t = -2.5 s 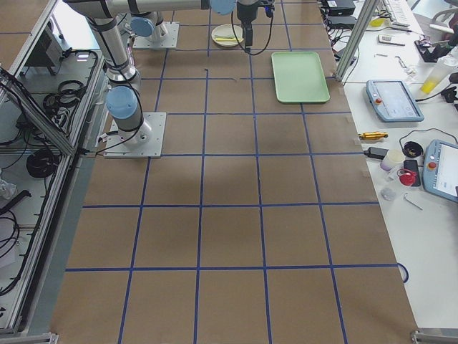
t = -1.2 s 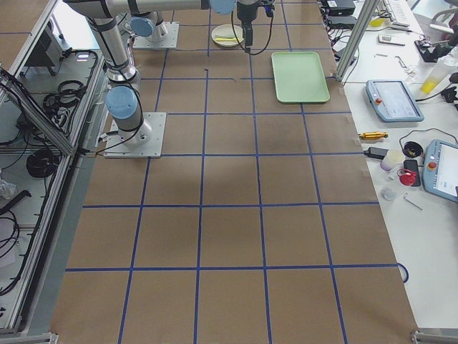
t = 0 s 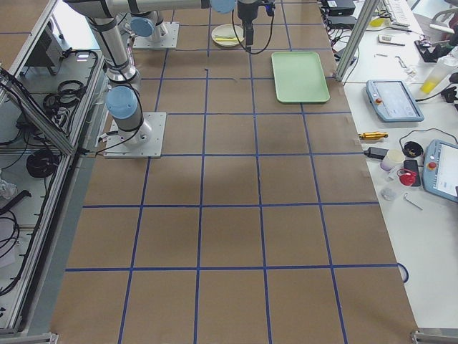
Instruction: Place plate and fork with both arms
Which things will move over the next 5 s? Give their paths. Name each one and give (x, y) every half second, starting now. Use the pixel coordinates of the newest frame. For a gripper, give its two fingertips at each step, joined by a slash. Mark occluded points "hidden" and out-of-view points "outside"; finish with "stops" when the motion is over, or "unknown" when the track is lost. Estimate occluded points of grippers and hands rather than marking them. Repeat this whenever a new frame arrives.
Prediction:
white round plate: (228, 35) (228, 35) (228, 35) (228, 35) (228, 35) (231, 33) (242, 28) (257, 30) (275, 38) (289, 53) (292, 63)
yellow plastic fork: (228, 39) (228, 39) (228, 39) (228, 39) (228, 39) (231, 38) (241, 33) (256, 35) (274, 43) (288, 59) (291, 68)
pale green spoon: (225, 36) (225, 36) (225, 36) (226, 36) (226, 36) (229, 34) (239, 29) (254, 31) (272, 40) (286, 54) (289, 64)
robot's left gripper: outside/(244, 1) outside/(242, 4) (234, 9)/(235, 17) (227, 19)/(228, 27) (226, 25)/(227, 29) (229, 24)/(229, 25) (239, 18)/(239, 19) (252, 18)/(252, 18) (273, 29)/(273, 29) (288, 46)/(288, 46) (291, 59)/(292, 59)

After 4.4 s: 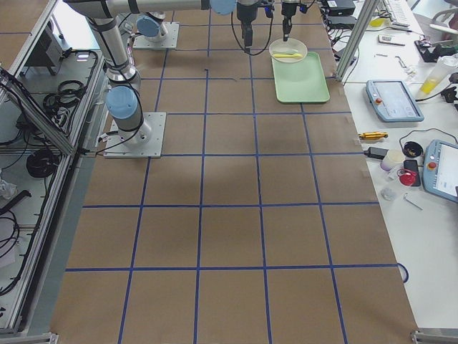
white round plate: (288, 50) (291, 60) (294, 71) stops
yellow plastic fork: (288, 56) (291, 66) (294, 76) stops
pale green spoon: (285, 52) (288, 61) (291, 71) stops
robot's left gripper: (285, 41)/(285, 42) (291, 56)/(292, 56) (291, 62)/(292, 62) (292, 60)/(293, 61) (277, 43)/(280, 48) (255, 16)/(256, 26) outside stops
robot's right gripper: (245, 39)/(247, 52) (245, 39)/(247, 52) (245, 39)/(247, 52) (245, 39)/(247, 52) (245, 39)/(247, 52) (245, 39)/(247, 52) (245, 39)/(247, 52) (245, 39)/(247, 52) (247, 41)/(249, 54) (264, 44)/(267, 57) (288, 51)/(289, 63)

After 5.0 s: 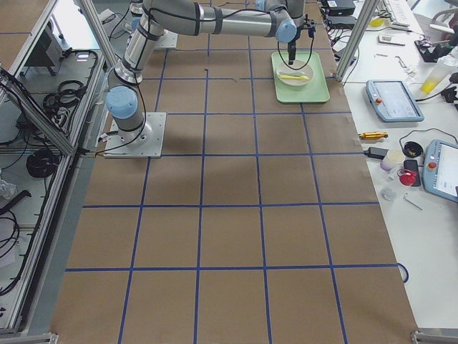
robot's right gripper: (290, 52)/(290, 64) (295, 61)/(293, 73) (292, 66)/(291, 75) (290, 70)/(290, 77) (289, 73)/(289, 77) (289, 73)/(289, 78) stops

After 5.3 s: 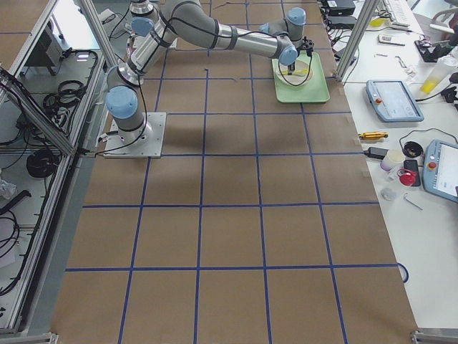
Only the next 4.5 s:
yellow plastic fork: (296, 72) (301, 82) (300, 90) (299, 92) stops
robot's right gripper: (290, 73)/(290, 74) (295, 83)/(296, 84) (294, 92)/(294, 93) (294, 94)/(294, 95) (293, 93)/(293, 94) (293, 89)/(294, 96) (293, 79)/(297, 92) (279, 68)/(284, 80) (253, 55)/(256, 68) (241, 45)/(244, 58)

